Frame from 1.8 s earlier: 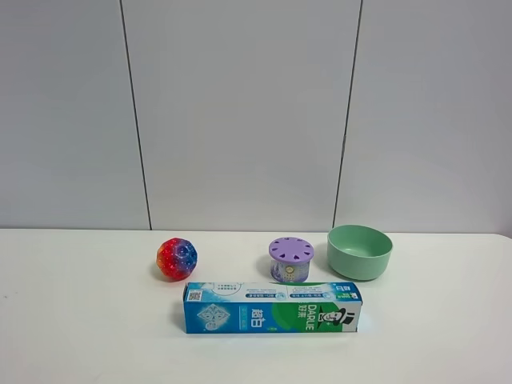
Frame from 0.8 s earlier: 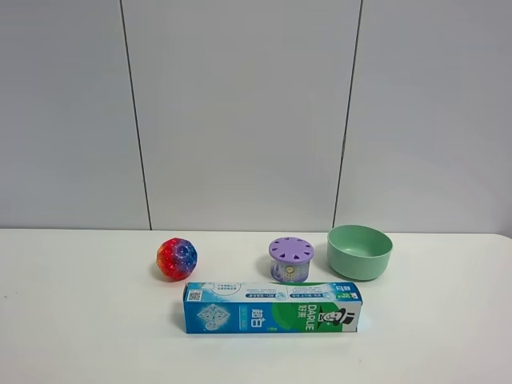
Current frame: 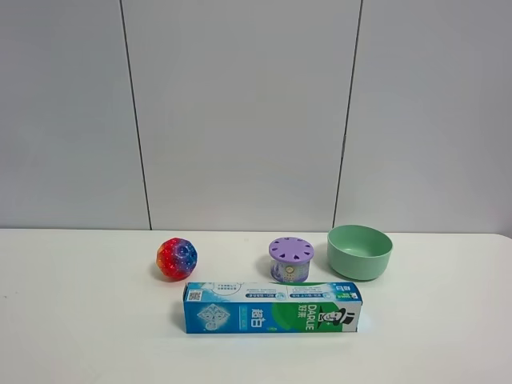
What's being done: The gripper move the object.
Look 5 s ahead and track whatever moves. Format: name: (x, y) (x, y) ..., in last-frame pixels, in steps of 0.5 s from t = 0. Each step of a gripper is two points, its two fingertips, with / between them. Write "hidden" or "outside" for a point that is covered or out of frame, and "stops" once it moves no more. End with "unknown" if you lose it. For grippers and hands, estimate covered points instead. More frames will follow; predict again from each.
multicolored dimpled ball: (177, 259) (177, 259) (177, 259) (177, 259) (177, 259) (177, 259) (178, 257) (209, 192) (300, 118) (339, 140) (353, 175)
black robot gripper: outside (104, 198)/(64, 186) (168, 229)/(143, 214) (190, 244)/(170, 230) (191, 258)/(174, 242) (192, 272)/(178, 254) (192, 278)/(180, 260) (226, 212)/(211, 195) (322, 134)/(306, 123) (366, 151)/(349, 140) (382, 189)/(364, 177)

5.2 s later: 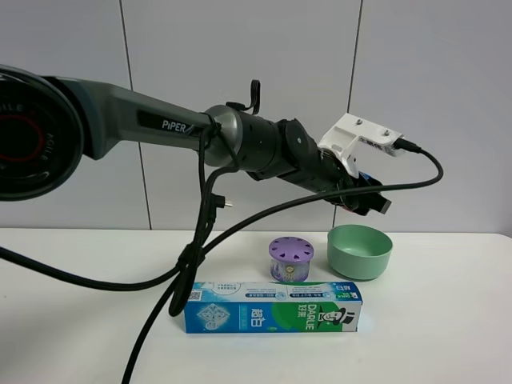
multicolored dimpled ball: (358, 192) (358, 209) (362, 219) (361, 224) (356, 237) (368, 244) (374, 245) stops
green bowl: (359, 252) (359, 252) (359, 252) (359, 252) (358, 252) (365, 252) (370, 252) stops
black robot gripper: (386, 210)/(369, 197) (384, 226)/(368, 212) (389, 240)/(373, 225) (389, 243)/(375, 227) (390, 246)/(384, 226) (392, 228)/(388, 205) (340, 171)/(335, 145) (179, 118)/(139, 98) (21, 102)/(0, 92) outside outside

